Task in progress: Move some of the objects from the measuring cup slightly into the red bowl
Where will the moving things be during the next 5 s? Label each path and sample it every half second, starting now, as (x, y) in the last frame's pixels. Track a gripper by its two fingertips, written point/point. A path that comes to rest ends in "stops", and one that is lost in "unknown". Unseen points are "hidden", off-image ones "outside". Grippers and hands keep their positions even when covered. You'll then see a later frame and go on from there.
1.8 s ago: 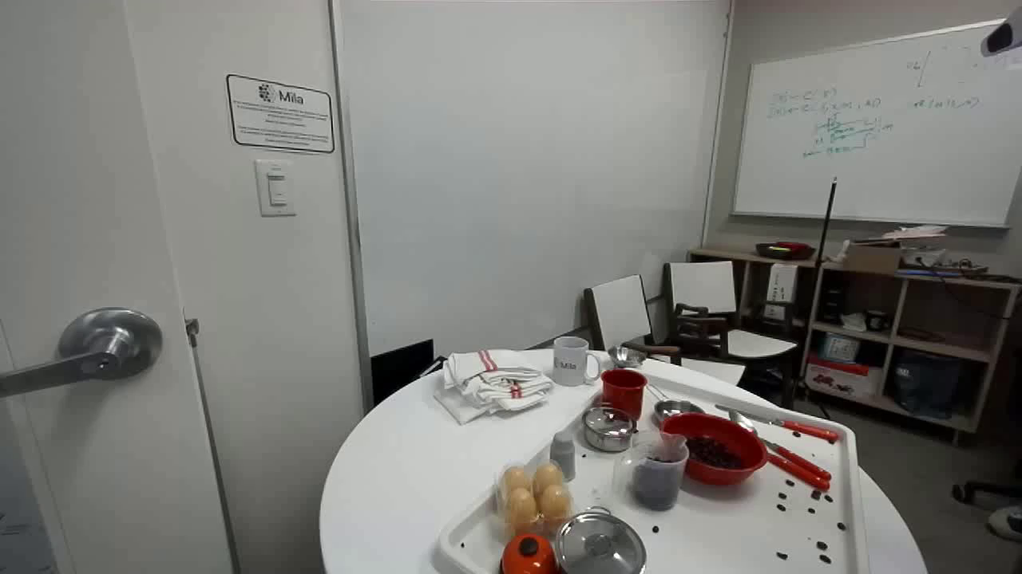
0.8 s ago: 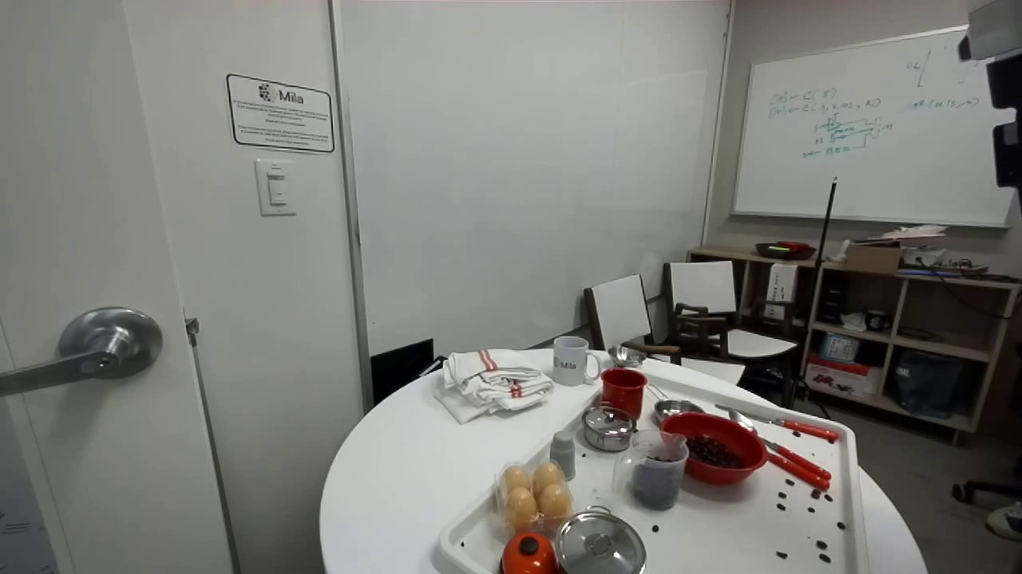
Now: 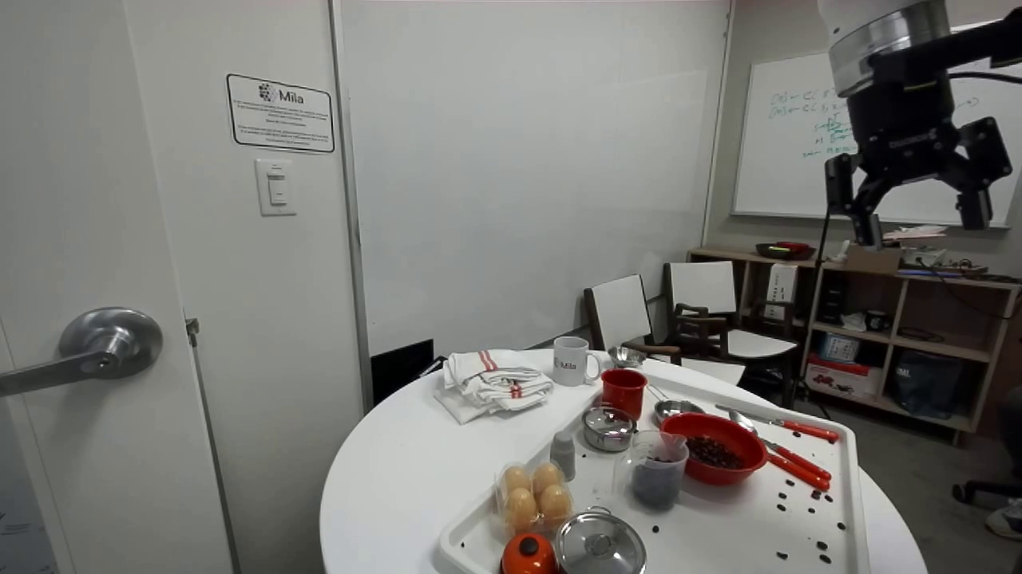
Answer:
gripper: (970, 230)/(876, 250) (891, 262)/(796, 274) (870, 289)/(772, 303) (845, 305)/(748, 313) (720, 351)/(643, 340) (652, 388)/(600, 369) (634, 406)/(590, 382) (640, 417)/(602, 394) (647, 439)/(610, 418) (652, 455)/(613, 438) (658, 473)/(619, 457)

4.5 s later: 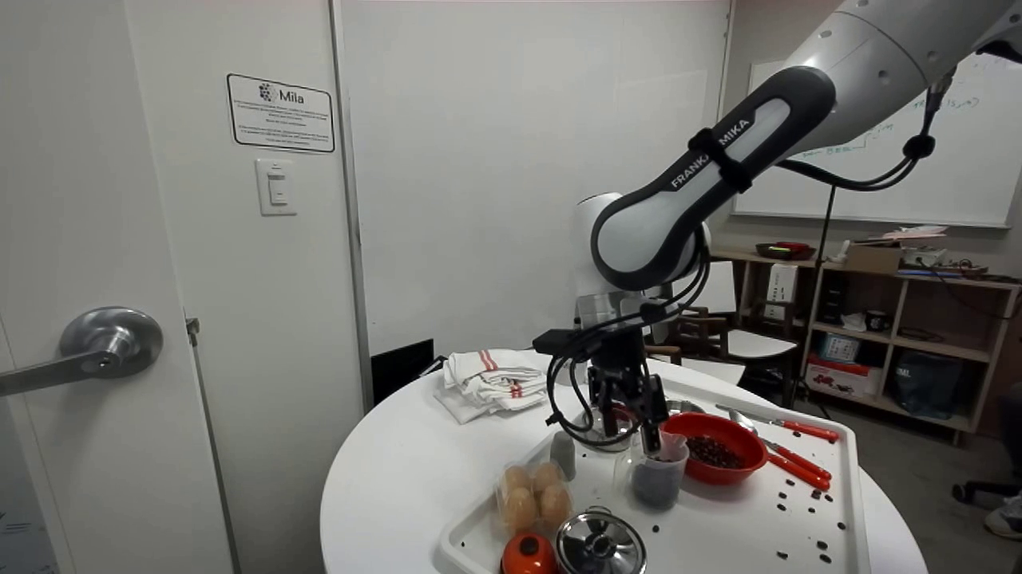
clear plastic measuring cup: (655, 470) (654, 469) (653, 468) (650, 465) (628, 441) (614, 414) (634, 386) (663, 396) (690, 404) (706, 397) (702, 382)
gripper: (651, 454)/(613, 436) (659, 473)/(619, 457) (642, 473)/(616, 462) (631, 469)/(620, 464) (621, 457)/(610, 452) (588, 399)/(577, 395) (613, 365)/(603, 363) (648, 370)/(635, 370) (683, 375)/(668, 377) (709, 361)/(691, 364) (719, 339)/(699, 341)

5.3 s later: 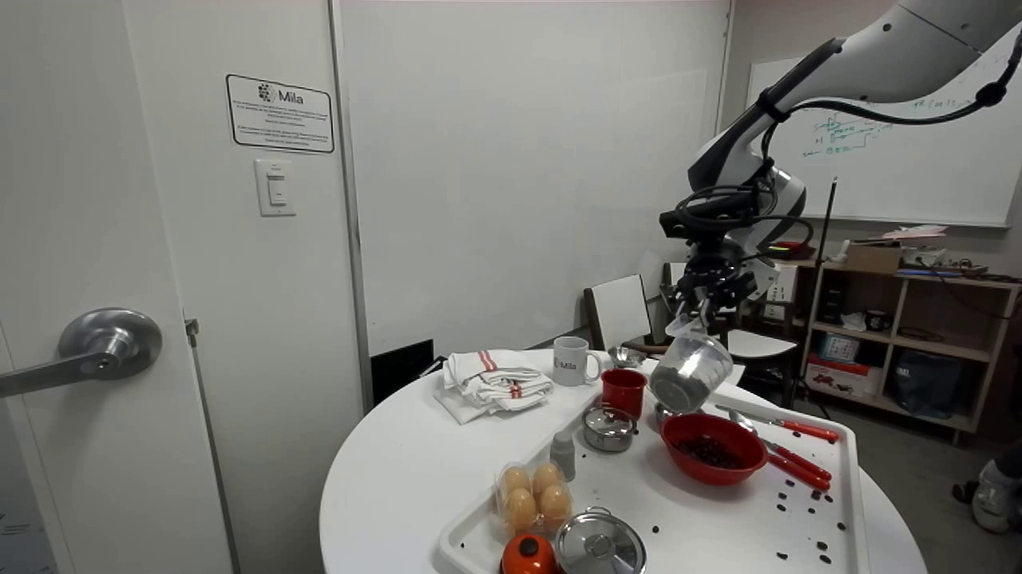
clear plastic measuring cup: (691, 371) (686, 370) (681, 368) (676, 368) (673, 373) (668, 375) (665, 365) (665, 354) (655, 347) (653, 343) (664, 333)
gripper: (706, 326)/(686, 328) (686, 313)/(667, 315) (690, 319)/(672, 321) (687, 326)/(670, 328) (683, 330)/(667, 332) (675, 336)/(660, 338) (672, 329)/(659, 330) (670, 319)/(659, 321) (662, 309)/(652, 312) (665, 304)/(654, 308) (681, 297)/(668, 299)

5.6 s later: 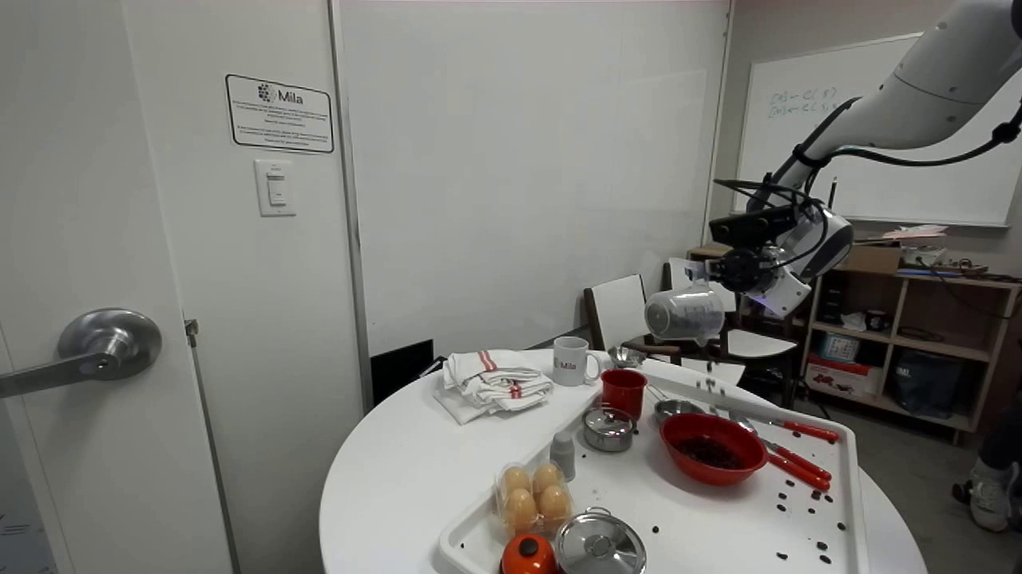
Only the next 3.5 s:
clear plastic measuring cup: (685, 312) (688, 315) (682, 341) (672, 376) (659, 403) (649, 421) (657, 443) (659, 463)
gripper: (708, 273)/(692, 275) (711, 274)/(695, 277) (699, 300)/(684, 303) (682, 333)/(669, 336) (656, 376)/(644, 376) (643, 388)/(630, 386) (648, 424)/(635, 421) (649, 456)/(635, 452)

